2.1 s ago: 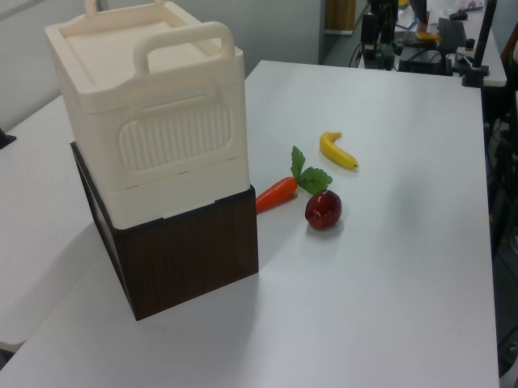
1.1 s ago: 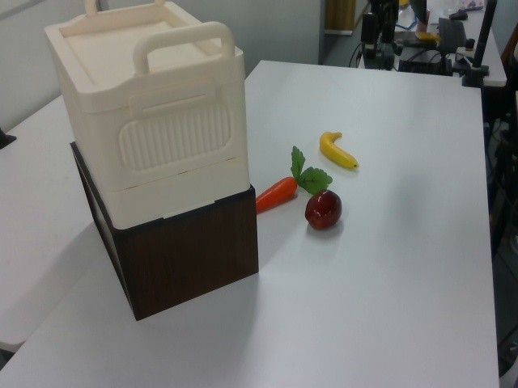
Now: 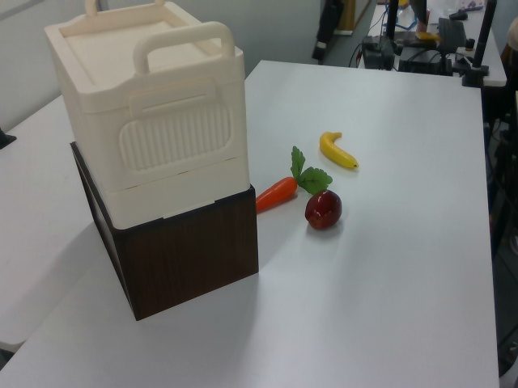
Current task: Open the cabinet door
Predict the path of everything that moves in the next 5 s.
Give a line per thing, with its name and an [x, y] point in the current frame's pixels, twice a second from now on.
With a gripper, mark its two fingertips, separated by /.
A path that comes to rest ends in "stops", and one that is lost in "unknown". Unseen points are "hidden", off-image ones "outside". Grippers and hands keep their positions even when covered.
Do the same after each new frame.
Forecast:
gripper: [321, 44]/[316, 59] [293, 49]/[297, 67] [273, 58]/[286, 79] [257, 73]/[273, 96] [242, 82]/[256, 106] [236, 91]/[246, 108] [237, 97]/[242, 106] [239, 100]/[241, 104] [249, 98]/[252, 102] [264, 96]/[268, 100] [293, 71]/[304, 86]

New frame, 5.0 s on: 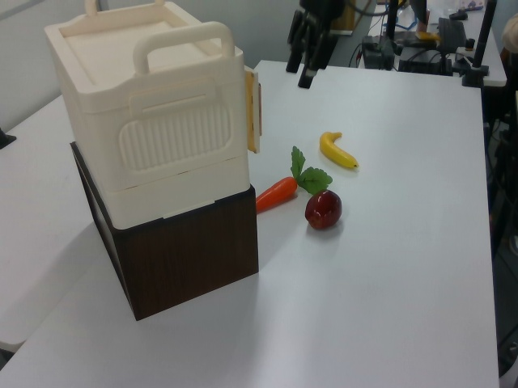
cream cabinet door: [230, 91] [232, 90] [235, 90] [236, 89] [237, 89] [247, 83] [251, 79] [252, 78] [254, 76] [253, 65] [246, 57]
gripper: [292, 73]/[303, 87] [290, 61]/[302, 77] [260, 42]/[273, 61] [254, 64]/[268, 84] [259, 65]/[272, 85] [280, 50]/[293, 68] [282, 54]/[298, 73] [279, 76]/[288, 96] [281, 77]/[287, 97] [284, 63]/[288, 82] [294, 60]/[291, 80]

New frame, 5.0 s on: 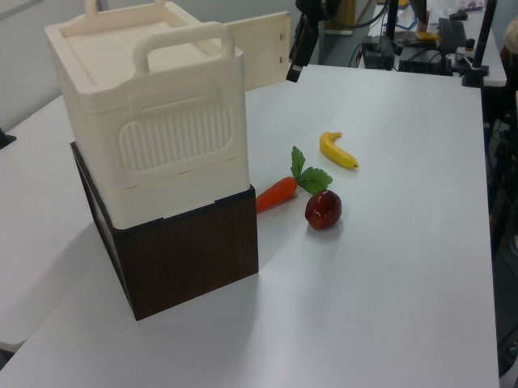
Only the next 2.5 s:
cream cabinet door: [246, 57] [241, 54] [240, 54] [233, 52] stops
gripper: [294, 60]/[291, 80] [296, 44]/[285, 62] [281, 40]/[267, 56] [289, 55]/[275, 71] [327, 69]/[317, 87] [377, 52]/[367, 70]

